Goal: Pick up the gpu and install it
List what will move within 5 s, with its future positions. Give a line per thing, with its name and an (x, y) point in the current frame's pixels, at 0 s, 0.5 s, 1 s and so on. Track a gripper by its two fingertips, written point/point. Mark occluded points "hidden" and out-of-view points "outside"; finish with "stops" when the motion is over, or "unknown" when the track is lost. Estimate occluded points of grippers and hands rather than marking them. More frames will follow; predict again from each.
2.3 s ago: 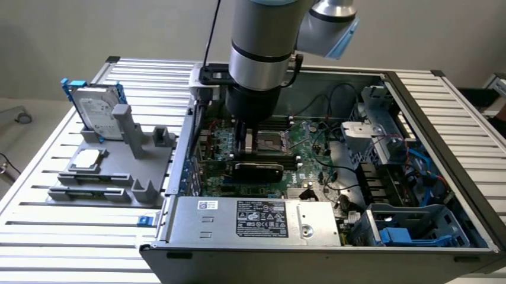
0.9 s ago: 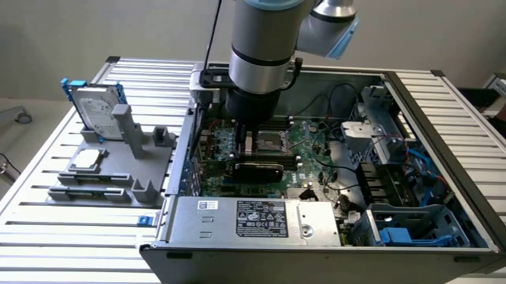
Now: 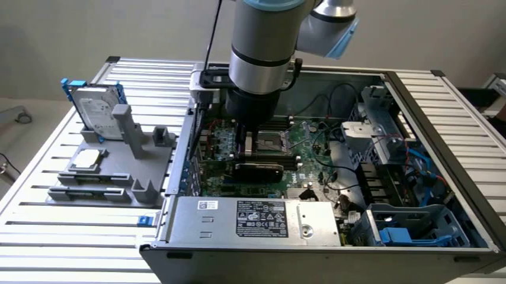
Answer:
gripper: (240, 159)/(240, 160) (240, 159)/(240, 161) (240, 159)/(241, 160) (240, 153)/(240, 154) (234, 152)/(234, 154) (225, 152)/(225, 153) (217, 151)/(217, 153) (212, 150)/(212, 152) (209, 151)/(209, 153) (206, 153)/(205, 154) (205, 154)/(205, 156)

